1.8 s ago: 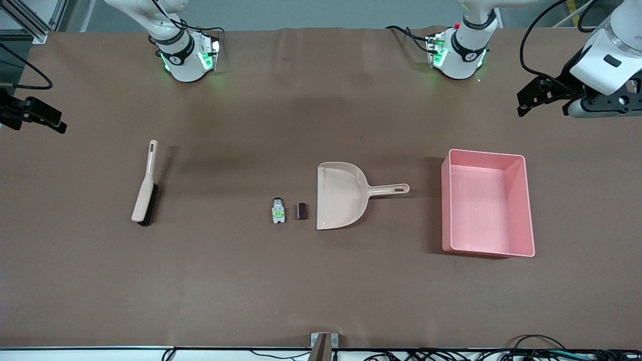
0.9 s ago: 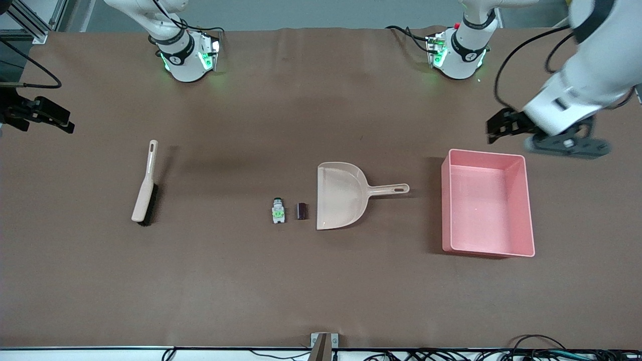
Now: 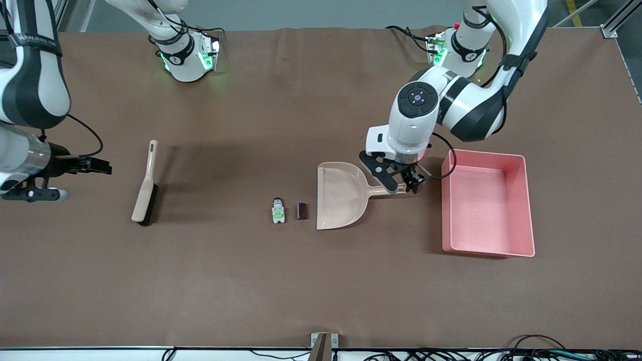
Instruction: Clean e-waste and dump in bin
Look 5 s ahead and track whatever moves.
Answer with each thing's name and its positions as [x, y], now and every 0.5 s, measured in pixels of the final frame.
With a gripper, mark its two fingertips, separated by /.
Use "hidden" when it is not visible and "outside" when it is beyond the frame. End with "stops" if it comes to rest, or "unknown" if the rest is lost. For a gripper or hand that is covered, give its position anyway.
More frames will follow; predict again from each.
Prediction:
robot's left gripper: [388, 169]/[408, 189] [386, 174]/[393, 197] [375, 179]/[378, 201] [372, 180]/[375, 200] [373, 182]/[376, 201] [373, 185]/[374, 203] [373, 188]/[374, 201] [374, 192]/[375, 201] [378, 195]/[379, 204] [372, 197]/[373, 206] [378, 199]/[378, 208]
robot's right gripper: [76, 171]/[109, 171] [106, 167]/[135, 167] [123, 168]/[149, 168] [128, 167]/[153, 167] [132, 165]/[155, 165] [138, 164]/[158, 164] [140, 163]/[157, 164] [141, 163]/[158, 165] [145, 163]/[161, 165] stops

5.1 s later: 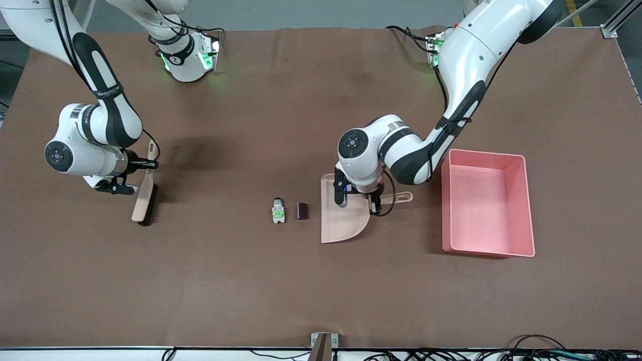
beige hand brush: [146, 187] [143, 190] [138, 199] [198, 190] [239, 185] [252, 189] [265, 188] [277, 186] [289, 185] [299, 183] [296, 184]
beige dustpan: [355, 207] [352, 206] [343, 203] [338, 203] stops
white and green electronic module: [278, 211] [278, 211] [278, 211] [278, 211] [278, 211] [279, 210] [285, 210] [291, 209] [299, 208] [309, 207] [315, 207]
dark cylindrical capacitor: [302, 211] [302, 211] [302, 211] [301, 211] [298, 211] [297, 211] [300, 211] [303, 211] [309, 211] [328, 212] [337, 210]
robot's left gripper: [377, 200]/[378, 209] [374, 200]/[374, 209] [367, 199]/[367, 208] [362, 199]/[362, 208] stops
robot's right gripper: [150, 164]/[156, 165] [146, 168]/[153, 168] [139, 174]/[146, 175] [200, 166]/[207, 167] [241, 160]/[249, 161] [255, 167]/[262, 168] [268, 164]/[275, 164] [279, 161]/[286, 161] [287, 160]/[294, 160] [299, 162]/[306, 162] [303, 157]/[310, 156]

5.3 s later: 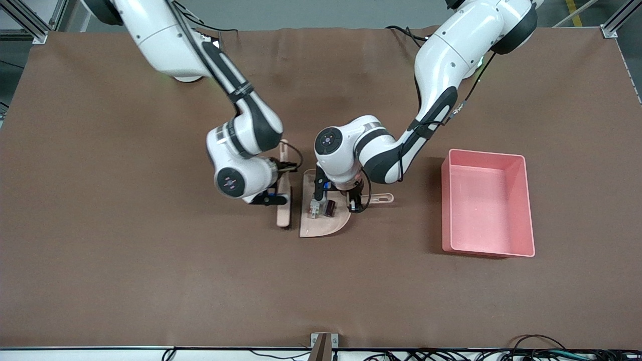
beige hand brush: [284, 188] [232, 185] [180, 183] [157, 182] stops
beige dustpan: [335, 202] [335, 210] [335, 219] [366, 227] [421, 234] [472, 238] [500, 225] [528, 211] [527, 207] [503, 210] [479, 212]
white and green electronic module: [315, 208] [315, 215] [314, 223] [345, 231] [401, 238] [452, 242] [473, 227] [494, 212] hidden hidden hidden
dark cylindrical capacitor: [330, 209] [336, 218] [342, 227] [376, 233] [434, 238] [485, 240] [498, 227] [510, 214] hidden hidden hidden
robot's left gripper: [359, 199]/[359, 207] [354, 203]/[354, 212] [351, 211]/[352, 220] [387, 225]/[390, 235] [442, 229]/[447, 240] [507, 221]/[513, 233] [559, 220]/[563, 231] [562, 207]/[564, 218] [588, 203]/[589, 214] [588, 201]/[589, 213] [543, 210]/[545, 221]
robot's right gripper: [283, 164]/[290, 164] [246, 178]/[254, 179] [185, 167]/[191, 168] [159, 157]/[166, 159] [154, 156]/[161, 156] [147, 156]/[162, 157] [131, 161]/[156, 164] [87, 161]/[115, 165] [42, 142]/[76, 143] [44, 133]/[80, 133] [32, 132]/[70, 132]

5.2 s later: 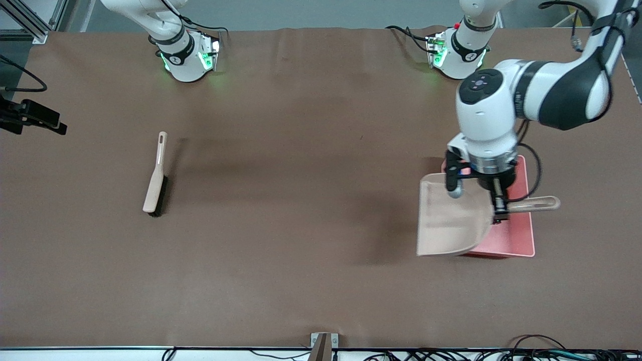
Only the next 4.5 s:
beige dustpan: [468, 214] [391, 206] [358, 194] [349, 189] stops
robot's left gripper: [500, 208]/[501, 219] [421, 201]/[422, 211] [383, 190]/[384, 199] [372, 184]/[373, 192] [372, 185]/[373, 193] [372, 183]/[376, 205] [396, 186]/[416, 212] [457, 174]/[497, 190] [495, 144]/[539, 153] [511, 109]/[554, 113]

